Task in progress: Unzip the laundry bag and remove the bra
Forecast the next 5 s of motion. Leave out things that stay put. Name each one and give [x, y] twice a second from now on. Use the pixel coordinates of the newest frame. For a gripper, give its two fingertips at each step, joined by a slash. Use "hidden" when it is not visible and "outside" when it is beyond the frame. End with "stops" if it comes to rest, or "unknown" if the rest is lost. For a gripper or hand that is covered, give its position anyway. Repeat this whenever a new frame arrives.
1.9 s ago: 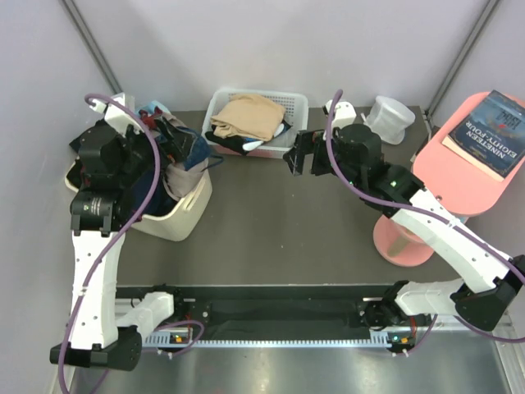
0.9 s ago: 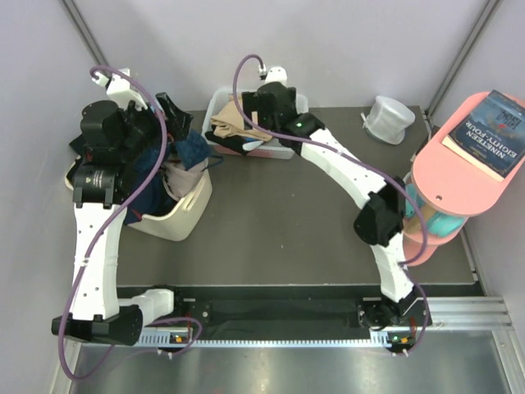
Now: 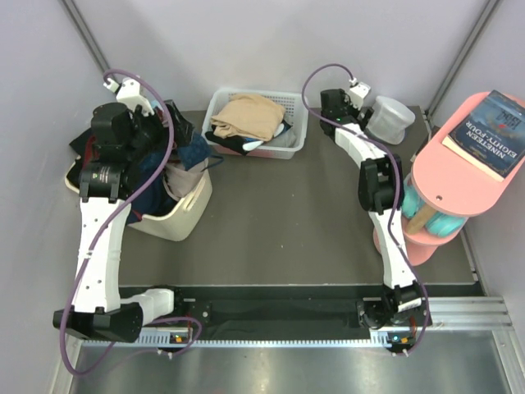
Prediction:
white mesh laundry bag: [389, 120] [389, 120] [389, 120] [389, 120] [379, 121] [340, 125] [295, 188] [296, 239] [298, 249] stops
pink tiered shelf: [453, 176] [456, 177] [462, 178] [466, 179] stops
teal headphones: [432, 209] [437, 209] [445, 211] [450, 211] stops
robot's left gripper: [162, 129]/[193, 125] [165, 135]/[195, 130] [166, 135]/[195, 128] [165, 134]/[194, 128] [161, 135]/[191, 127] [152, 140]/[185, 134] [227, 151]/[258, 154] [259, 198]/[288, 200] [292, 221]/[314, 236] [310, 239]/[323, 253] [308, 233]/[308, 233]
robot's right gripper: [348, 110]/[367, 123] [367, 111]/[384, 127] [382, 108]/[399, 124] [388, 117]/[389, 118] [378, 127]/[378, 128] [349, 120]/[350, 120] [309, 175]/[331, 184] [314, 195]/[343, 195] [341, 207]/[369, 216] [356, 195]/[382, 210] [349, 187]/[375, 201]

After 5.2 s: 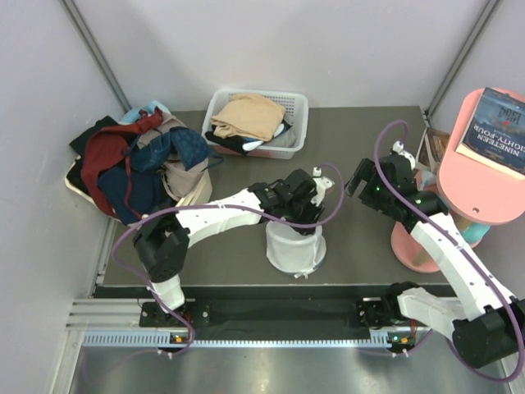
white mesh laundry bag: [295, 247] [295, 247] [293, 244] [282, 232] [272, 223] [270, 222] [269, 220] [279, 209] [296, 196] [293, 199] [289, 200]
robot's left gripper: [308, 228]/[314, 233] [309, 227]/[324, 244] [308, 235]/[310, 237] [286, 211]/[286, 211] [279, 205]/[279, 205] [278, 205]/[278, 205] [276, 204]/[276, 204] [275, 182]/[297, 178] [286, 185]/[306, 178] [278, 183]/[298, 175] [274, 175]/[295, 169]
robot's right gripper: [347, 187]/[373, 200] [354, 182]/[379, 198] [355, 187]/[380, 203] [328, 204]/[352, 213] [305, 228]/[317, 229] [296, 234]/[304, 235] [299, 232]/[299, 232] [302, 195]/[302, 195] stops

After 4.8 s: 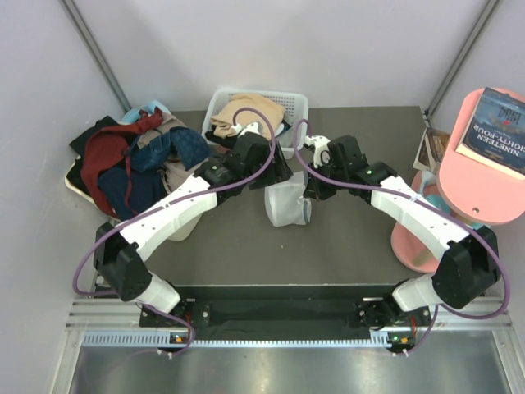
white mesh laundry bag: [288, 199] [291, 200] [295, 203] [296, 205] [296, 205] [296, 205] [296, 205] [295, 204] [279, 192] [289, 193] [297, 197]
robot's left gripper: [270, 179]/[291, 173] [285, 182]/[306, 178] [302, 189]/[306, 187] [301, 194]/[301, 194] [302, 192]/[302, 192] [302, 192]/[302, 192] [299, 189]/[299, 189] [299, 186]/[299, 186] [285, 164]/[285, 164] [282, 156]/[296, 146] [296, 158]/[314, 151]
robot's right gripper: [305, 194]/[305, 194] [306, 194]/[307, 193] [306, 196]/[306, 196] [301, 202]/[314, 195] [305, 213]/[313, 209] [304, 210]/[307, 208] [303, 210]/[303, 210] [299, 210]/[299, 209] [293, 216]/[293, 216] [306, 222]/[307, 222] [307, 199]/[307, 199]

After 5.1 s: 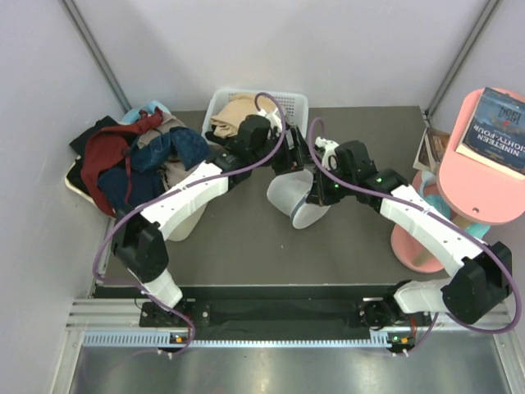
white mesh laundry bag: [299, 198] [299, 204] [299, 207] [300, 201] [294, 189] [289, 199] [286, 206] [287, 207] [287, 208] stops
robot's left gripper: [302, 166]/[320, 160] [298, 196]/[316, 191] [309, 198]/[320, 196] [315, 187]/[315, 187] [295, 164]/[295, 164] [280, 166]/[295, 158] [288, 192]/[306, 188] [289, 200]/[305, 205] [293, 205]/[298, 208] [295, 209]/[295, 209] [291, 214]/[291, 214]
robot's right gripper: [307, 200]/[308, 200] [313, 200]/[313, 200] [313, 204]/[314, 203] [311, 208]/[312, 208] [312, 210]/[312, 210] [311, 206]/[311, 206] [307, 204]/[308, 204] [307, 204]/[307, 204] [306, 205]/[306, 205] [306, 205]/[306, 205] [313, 201]/[313, 201]

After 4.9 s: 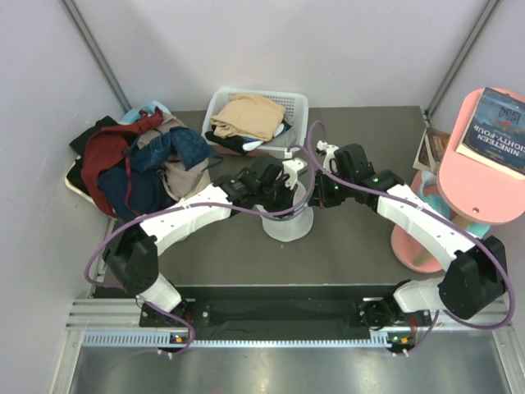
white mesh laundry bag: [286, 211] [287, 213] [288, 209] [287, 209] [285, 209] [285, 209] [285, 210] [286, 207] [286, 204] [291, 201] [286, 204]
robot's left gripper: [293, 213]/[293, 213] [285, 213]/[285, 213] [270, 220]/[270, 220] [258, 207]/[276, 216] [244, 199]/[271, 195] [239, 195]/[265, 188] [237, 193]/[263, 186] [242, 212]/[267, 207] [257, 215]/[273, 212] [262, 217]/[262, 217] [266, 215]/[266, 215]
robot's right gripper: [310, 203]/[311, 203] [315, 194]/[315, 194] [314, 186]/[314, 186] [305, 183]/[323, 179] [285, 202]/[299, 187] [277, 215]/[290, 200] [283, 212]/[284, 211] [284, 189]/[284, 189] [287, 186]/[287, 186] [318, 168]/[319, 168] [332, 150]/[354, 154]

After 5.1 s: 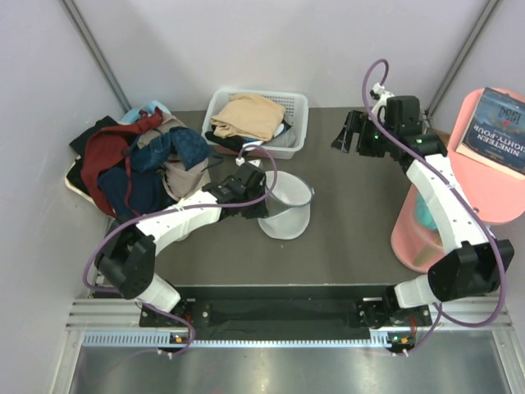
white mesh laundry bag: [285, 204] [286, 205] [287, 205] [285, 194] [285, 194] [285, 194] [283, 188] [284, 187] [283, 191] [284, 194] [284, 196]
robot's left gripper: [267, 214]/[267, 214] [272, 209]/[272, 209] [273, 206]/[273, 206] [267, 187]/[267, 187] [269, 186]/[269, 186] [270, 186]/[270, 186] [264, 179]/[283, 178] [242, 174]/[268, 168] [252, 195]/[276, 184] [280, 193]/[281, 191] [279, 190]/[279, 190]
robot's right gripper: [332, 146]/[355, 149] [277, 196]/[295, 185] [296, 201]/[317, 189] [320, 215]/[338, 204] [314, 218]/[329, 208] [308, 213]/[319, 205] [311, 202]/[311, 202] [315, 197]/[315, 197] [304, 207]/[304, 206] [298, 211]/[298, 210] [311, 204]/[312, 204]

